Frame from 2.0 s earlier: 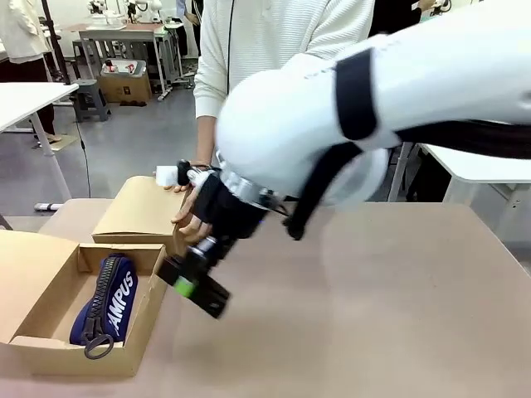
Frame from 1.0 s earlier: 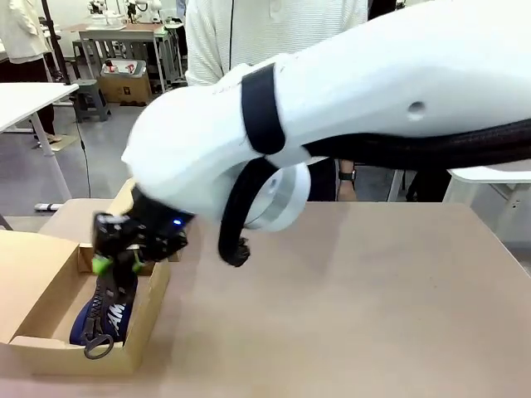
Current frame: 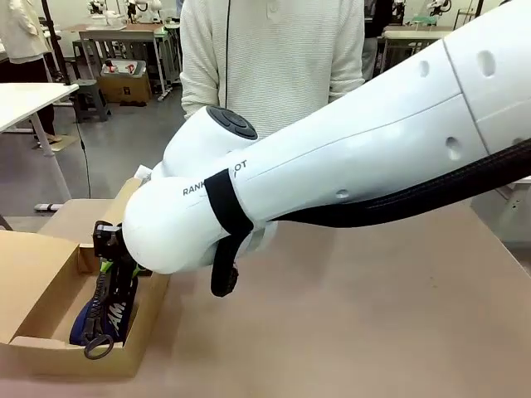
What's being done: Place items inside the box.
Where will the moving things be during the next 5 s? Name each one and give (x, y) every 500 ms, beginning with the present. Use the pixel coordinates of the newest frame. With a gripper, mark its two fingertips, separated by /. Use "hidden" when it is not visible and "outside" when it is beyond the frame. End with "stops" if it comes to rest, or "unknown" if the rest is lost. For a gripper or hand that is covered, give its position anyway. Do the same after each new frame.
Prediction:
black stapler: (123, 290) (124, 292) (126, 293) (130, 297) (134, 301) stops
robot's right gripper: (128, 274)/(105, 268) (134, 280)/(113, 273) (135, 279)/(110, 272) (146, 279)/(99, 265) (141, 277)/(92, 262) (172, 260)/(124, 238) (307, 279)/(276, 257) (302, 263)/(272, 237) (408, 225)/(401, 181) outside outside

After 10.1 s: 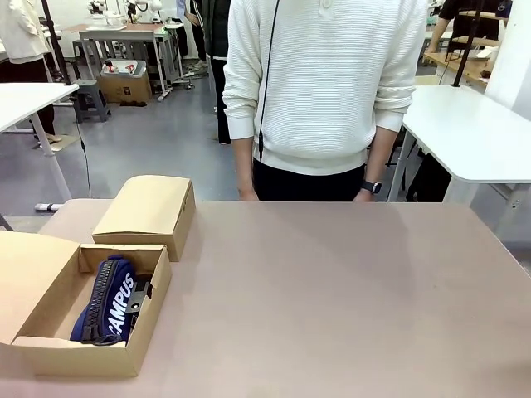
cardboard box with hinged lid: (83, 303) (83, 303) (83, 302) (80, 287) (80, 280) (84, 286) (89, 295) (94, 304) stops
robot's left gripper: outside outside outside outside outside (23, 247)/(41, 207) (69, 264)/(90, 224) (94, 294)/(116, 259) (97, 281)/(113, 248) (33, 234)/(49, 198) outside

